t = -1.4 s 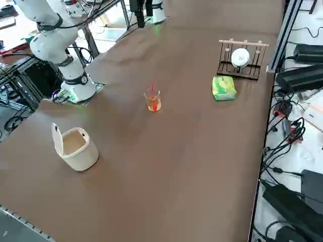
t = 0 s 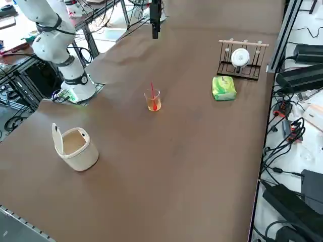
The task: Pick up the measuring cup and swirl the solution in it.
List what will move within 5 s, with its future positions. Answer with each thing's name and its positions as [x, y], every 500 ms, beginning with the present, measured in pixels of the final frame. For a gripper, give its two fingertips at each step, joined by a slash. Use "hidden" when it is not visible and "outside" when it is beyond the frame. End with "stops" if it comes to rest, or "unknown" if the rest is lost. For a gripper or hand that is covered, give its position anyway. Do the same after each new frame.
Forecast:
gripper: [155, 39]/[158, 33] [156, 54]/[157, 49] [155, 64]/[155, 59] [154, 70]/[153, 66] [154, 77]/[154, 73] [151, 81]/[152, 77] [149, 85]/[151, 82] [149, 88]/[151, 85] [150, 90]/[152, 87] stops

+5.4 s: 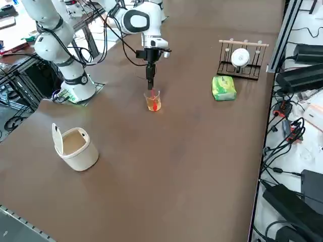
red plastic spoon: [153, 98] [153, 98] [153, 98] [153, 98] [154, 97] [154, 97] [153, 97] [155, 95] [158, 92] [152, 89] [150, 94]

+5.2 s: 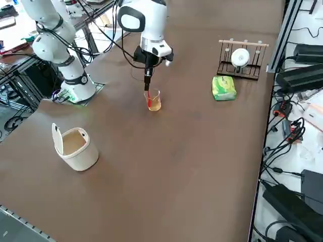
red plastic spoon: [148, 96] [152, 96] [152, 94] [152, 91] [152, 90] [150, 95] [153, 95] [157, 94] [157, 93] [155, 90] [153, 93]
gripper: [147, 89]/[147, 88] [149, 90]/[149, 89] [154, 86]/[154, 86] [154, 85]/[155, 85] [150, 85]/[150, 84] [148, 87]/[148, 87] [152, 90]/[152, 90] [156, 89]/[156, 89] [157, 86]/[157, 86] [154, 85]/[154, 85] [152, 87]/[152, 86]

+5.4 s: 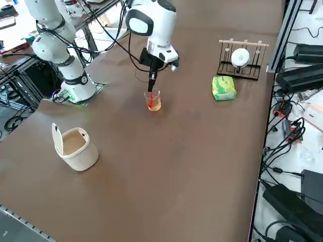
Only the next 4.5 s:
gripper: [150, 90]/[150, 89] [152, 90]/[153, 90] [157, 89]/[157, 89] [157, 86]/[158, 85] [155, 87]/[156, 83] [157, 83]/[159, 72] [162, 69]/[164, 59] [164, 52]/[167, 43] [153, 34]/[160, 25] [145, 27]/[155, 17]

